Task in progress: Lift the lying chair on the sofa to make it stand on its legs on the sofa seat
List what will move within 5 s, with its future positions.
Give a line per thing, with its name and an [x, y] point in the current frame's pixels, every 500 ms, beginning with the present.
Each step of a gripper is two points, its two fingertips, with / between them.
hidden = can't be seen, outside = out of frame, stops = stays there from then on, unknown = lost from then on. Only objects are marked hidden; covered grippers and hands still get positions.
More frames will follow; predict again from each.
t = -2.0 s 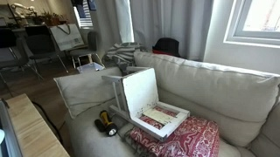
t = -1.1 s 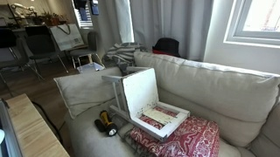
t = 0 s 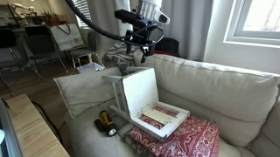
gripper: [142, 63]/[129, 55] [143, 62]/[129, 54] [151, 77]/[139, 66] [159, 92]/[150, 78] [160, 91]/[152, 76] [169, 103]/[160, 90] [180, 120]/[167, 107] [182, 130]/[168, 118] [180, 135]/[165, 125] [177, 135]/[163, 126] [171, 135]/[164, 129]

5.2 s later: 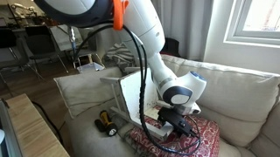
small white wooden chair: [140, 102] [140, 97] [139, 92] [139, 88] [137, 85] [136, 82] [136, 80] [134, 83] [133, 82] [131, 81] [130, 81]
gripper: [169, 133]/[164, 130] [171, 124]/[170, 124] [174, 112]/[174, 112] [165, 102]/[165, 102] [163, 97]/[163, 97] [161, 94]/[161, 94] [162, 90]/[162, 90] [159, 95]/[159, 95] [154, 82]/[149, 80] [143, 74]/[130, 67] [136, 78]/[124, 69]

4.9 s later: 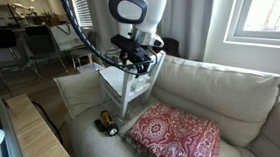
gripper: [137, 78]/[124, 69] [134, 73]/[129, 69] [136, 72]/[132, 69] [142, 66]/[138, 64] [133, 65]/[129, 62] [131, 69]/[123, 63] [129, 71]/[122, 65] [132, 69]/[129, 67] [131, 67]/[128, 65] [130, 66]/[127, 64] [128, 65]/[125, 64]

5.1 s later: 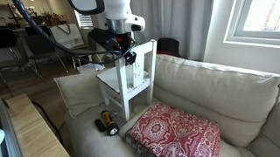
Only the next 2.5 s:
gripper: [128, 66]/[125, 64] [134, 58]/[127, 54] [140, 51]/[127, 45] [130, 38]/[111, 31] [120, 19]/[96, 14] [116, 5]/[89, 3]

